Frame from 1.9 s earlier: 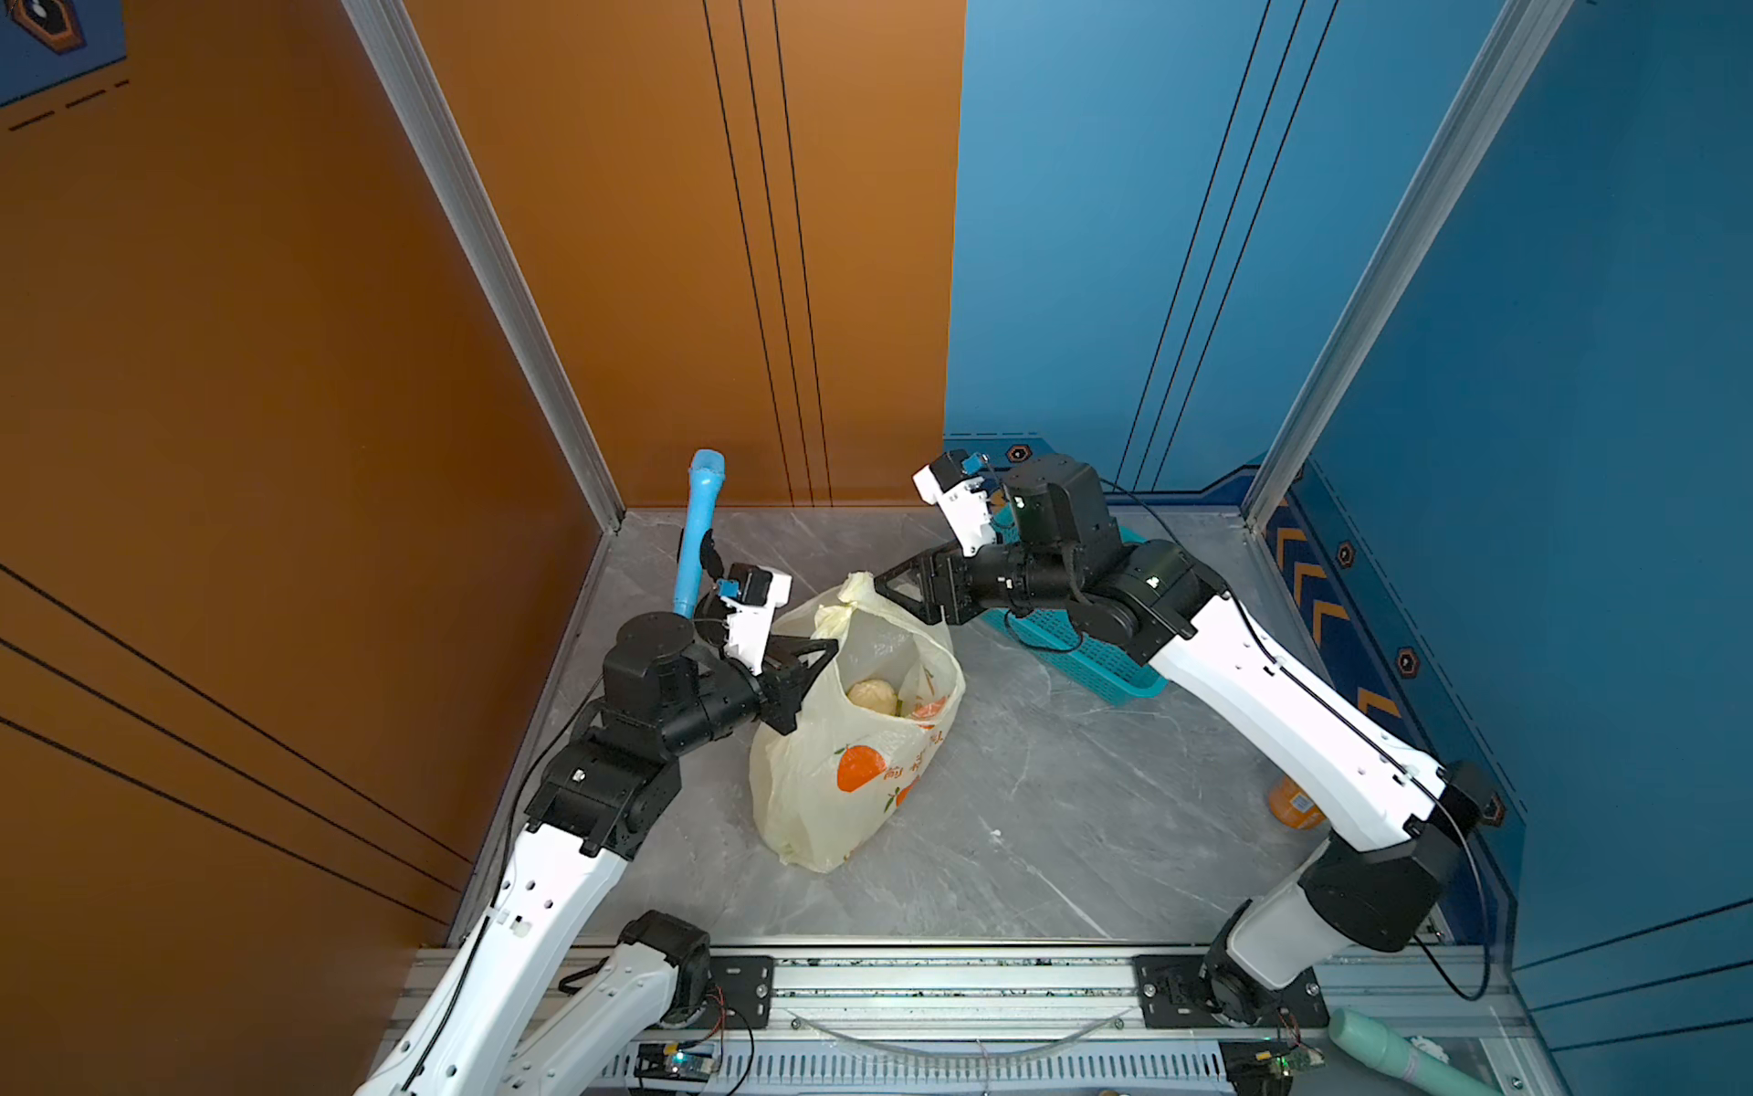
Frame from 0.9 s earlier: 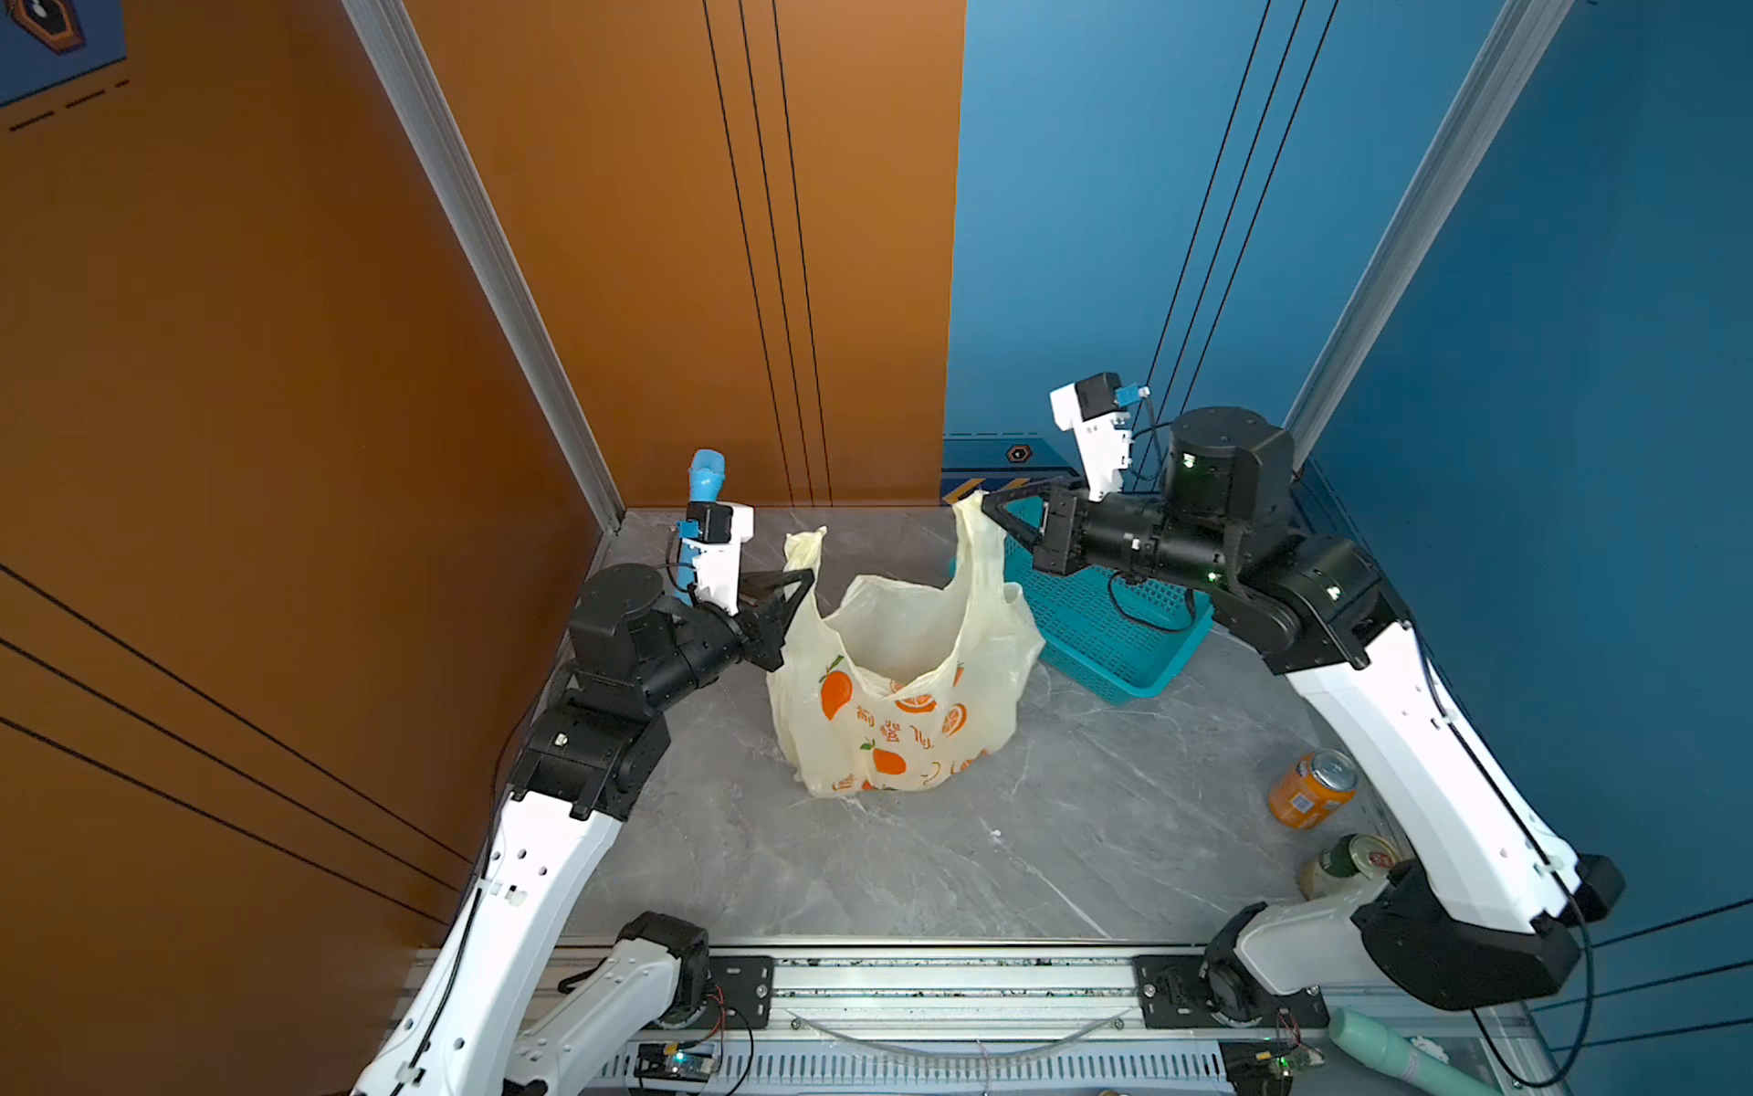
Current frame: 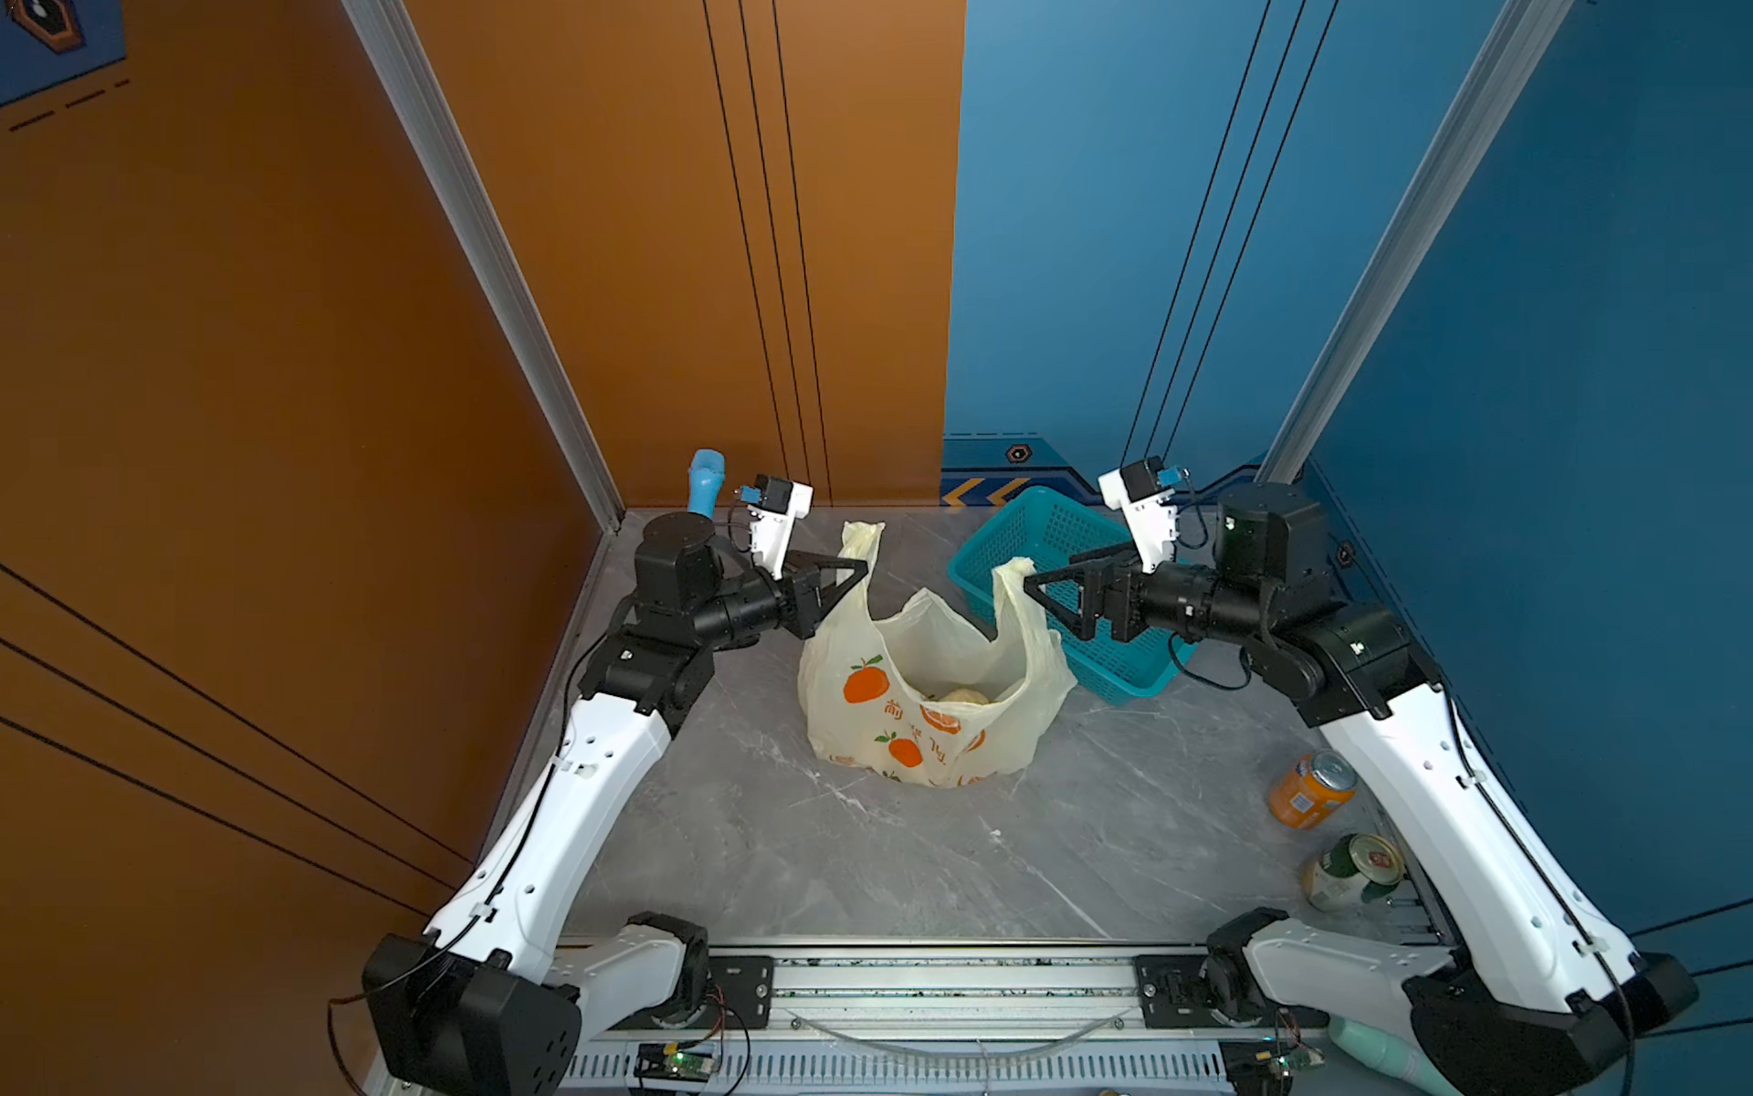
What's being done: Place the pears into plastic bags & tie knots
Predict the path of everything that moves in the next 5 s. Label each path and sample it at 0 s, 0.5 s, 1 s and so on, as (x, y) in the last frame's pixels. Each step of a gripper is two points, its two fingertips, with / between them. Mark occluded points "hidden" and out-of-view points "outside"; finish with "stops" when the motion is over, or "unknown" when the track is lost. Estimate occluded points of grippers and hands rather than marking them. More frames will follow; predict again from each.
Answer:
pale yellow plastic bag with orange print, containing pears: (931, 680) (931, 678) (931, 677) (929, 682) (920, 701) stops
robot's left gripper: (864, 567)/(865, 567) (862, 566)/(863, 566) (863, 568)/(864, 568) (884, 584)/(885, 585) (887, 629)/(893, 634) (840, 645)/(877, 678) (841, 640)/(878, 686) (851, 636)/(881, 670) (878, 630)/(888, 643) (882, 626)/(883, 626) (881, 623)/(884, 627)
robot's right gripper: (1025, 584)/(1067, 564) (1033, 623)/(1049, 578) (1016, 620)/(1016, 598) (989, 621)/(989, 621) (958, 648)/(958, 648) (945, 659)/(945, 658) (909, 674)/(909, 674) (911, 673)/(911, 672) (921, 654)/(921, 653) (934, 603)/(956, 572) (898, 557)/(899, 557)

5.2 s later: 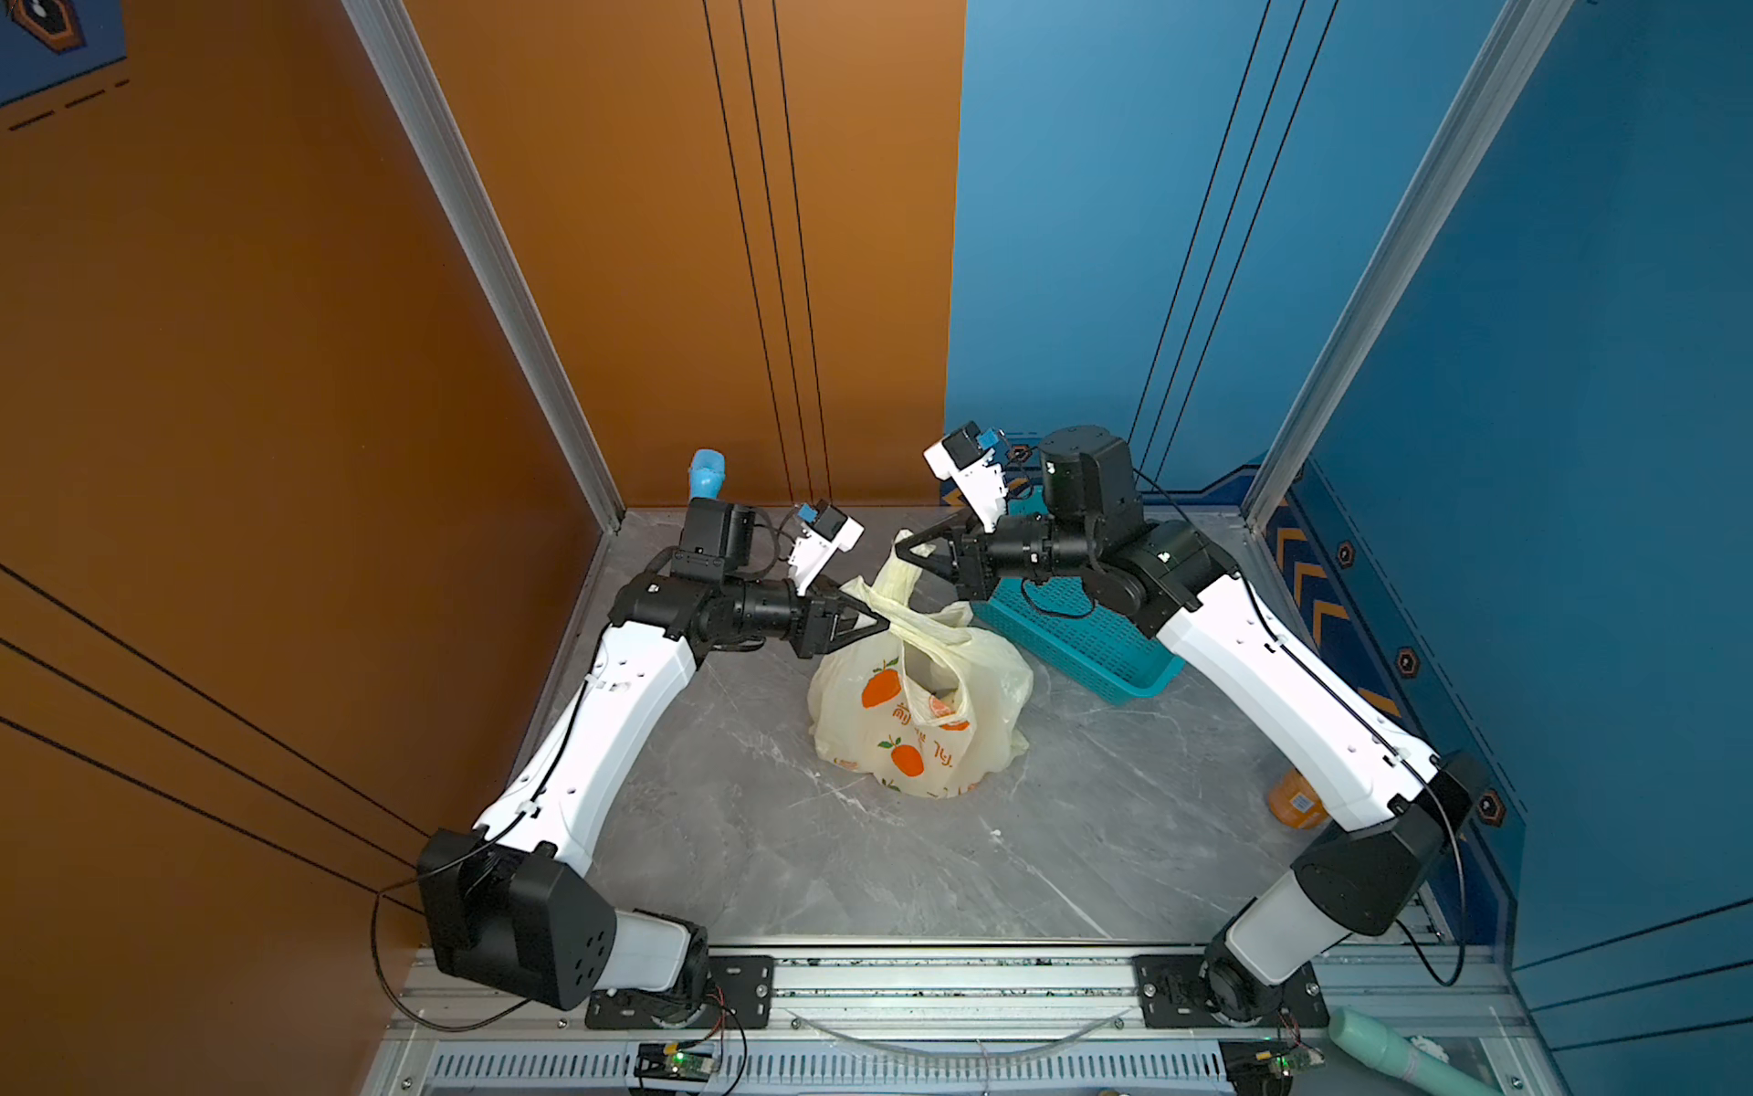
pale yellow plastic bag with orange print, containing pears: (918, 696) (931, 693) (926, 701) (901, 706) (887, 709) (879, 710) (869, 708) (856, 700) (843, 691) stops
robot's left gripper: (881, 616)/(888, 623) (888, 625)/(889, 626) (888, 631)/(889, 631) (895, 652)/(896, 653) (893, 663)/(916, 676) (817, 639)/(851, 650) (851, 671)/(857, 671) (821, 654)/(842, 654) (779, 623)/(795, 616) (830, 619)/(841, 612) (839, 615)/(839, 615)
robot's right gripper: (899, 549)/(899, 549) (929, 572)/(929, 571) (926, 685)/(927, 685) (910, 639)/(911, 639) (856, 648)/(857, 648) (851, 659)/(851, 659) (820, 645)/(820, 644) (811, 594)/(811, 594) (833, 603)/(833, 603) stops

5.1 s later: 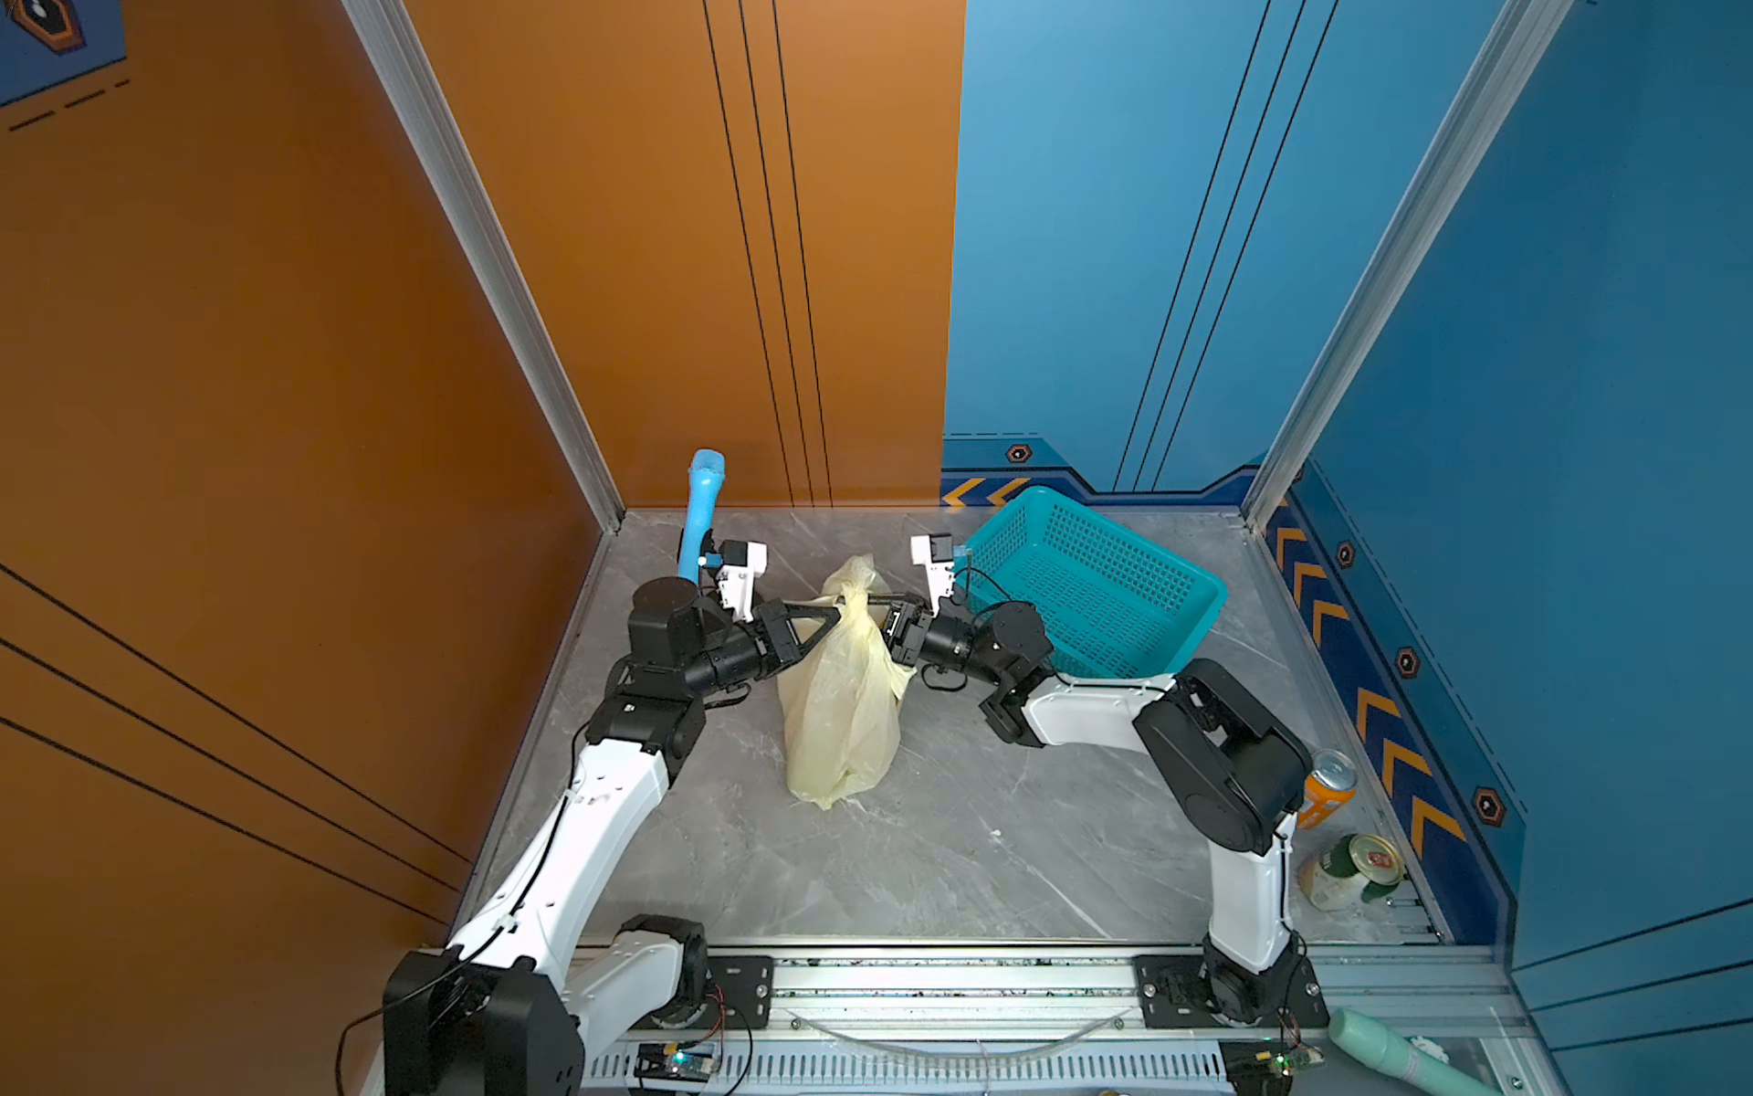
pale yellow plastic bag with orange print, containing pears: (844, 688) (842, 688) (839, 688) (838, 690) (864, 710) (882, 728) stops
robot's left gripper: (838, 615)/(839, 614) (831, 610)/(832, 609) (827, 611)/(828, 610) (815, 610)/(815, 610) (752, 621)/(753, 620) (750, 628)/(779, 612) (816, 661)/(835, 650) (823, 697)/(832, 693) stops
robot's right gripper: (837, 603)/(837, 603) (894, 639)/(902, 633) (883, 687)/(890, 679) (895, 668)/(895, 668) (981, 670)/(981, 670) (992, 684)/(992, 684) (987, 678)/(988, 678) (986, 678)/(987, 678) (942, 677)/(962, 671) (942, 645)/(964, 652) (921, 663)/(930, 675)

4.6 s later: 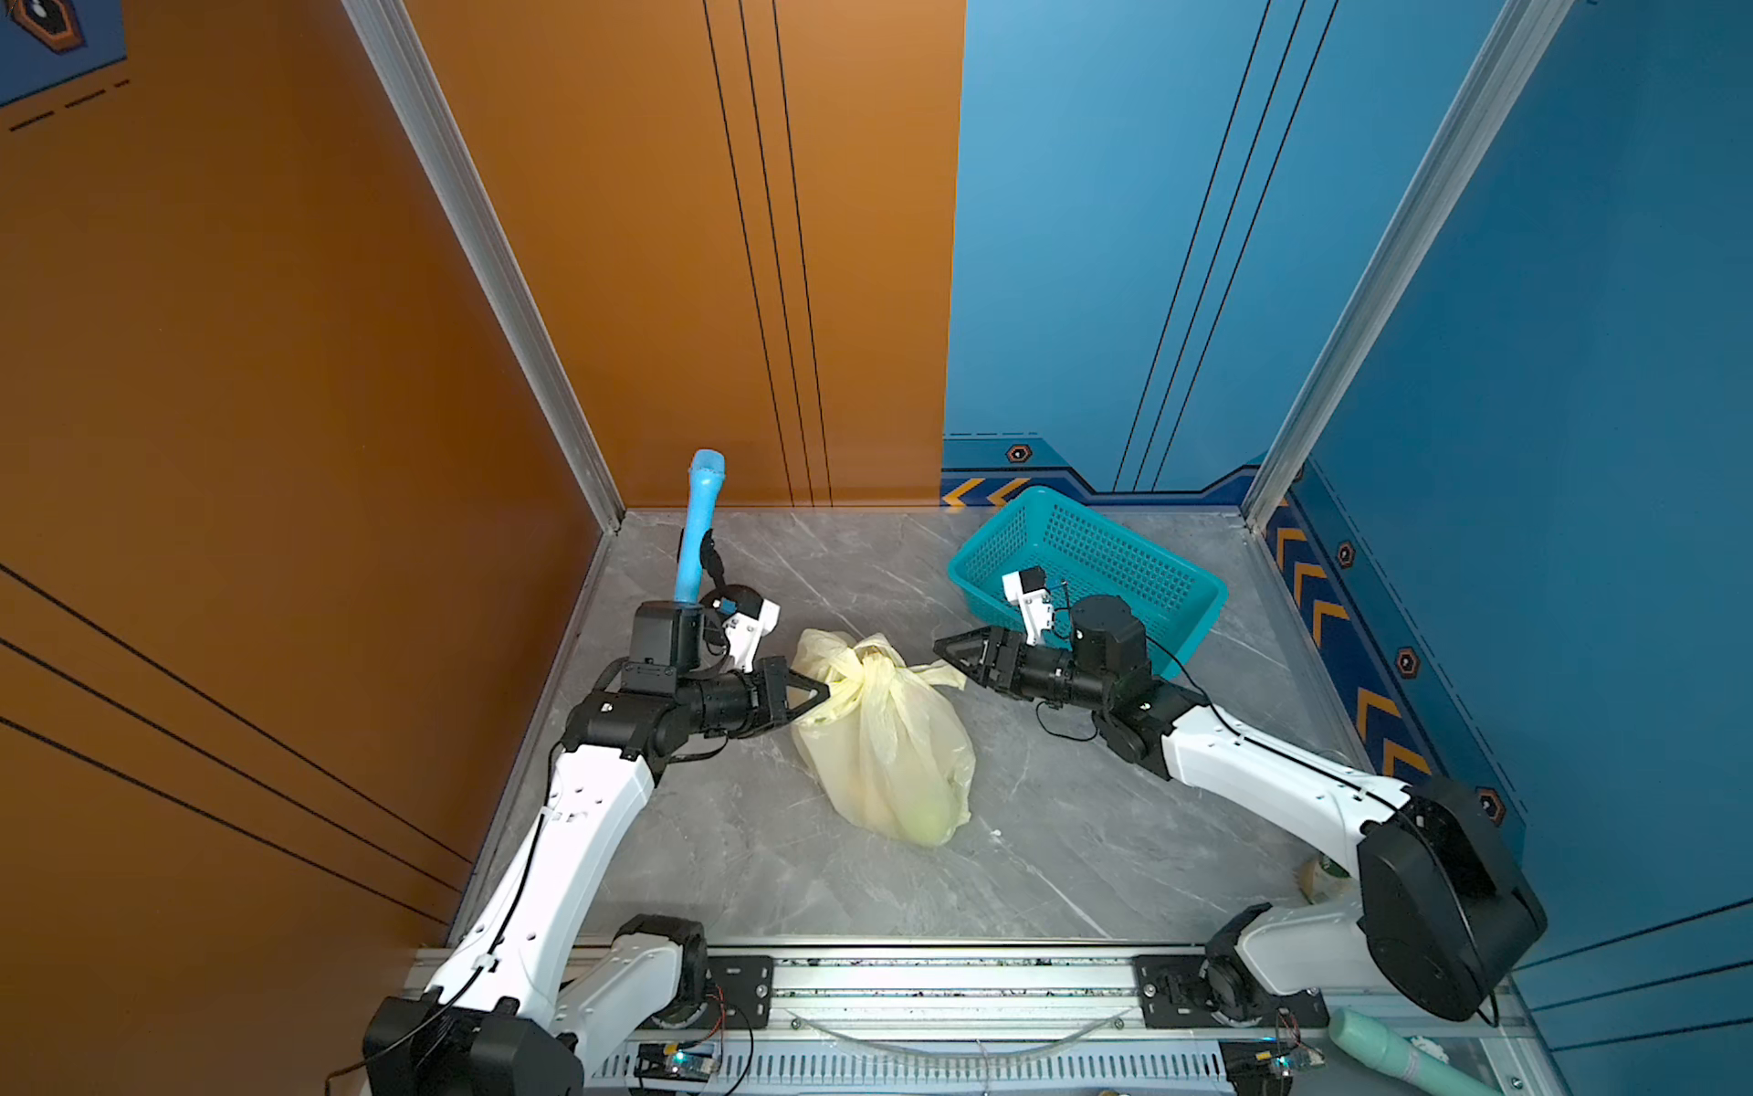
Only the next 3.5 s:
pale yellow plastic bag with orange print, containing pears: (887, 737) (887, 737) (860, 715) (918, 734) (934, 740) stops
robot's left gripper: (827, 693)/(828, 693) (827, 693)/(828, 693) (776, 653)/(777, 652) (749, 694)/(750, 693) (723, 712)/(739, 695) (644, 732)/(705, 693) (635, 722)/(704, 699) (681, 680)/(746, 673)
robot's right gripper: (937, 647)/(956, 657) (919, 661)/(923, 667) (967, 642)/(967, 642) (1057, 686)/(1057, 687) (1086, 688)/(1115, 701) (1158, 697)/(1230, 724) (1153, 688)/(1223, 702) (1142, 658)/(1209, 668)

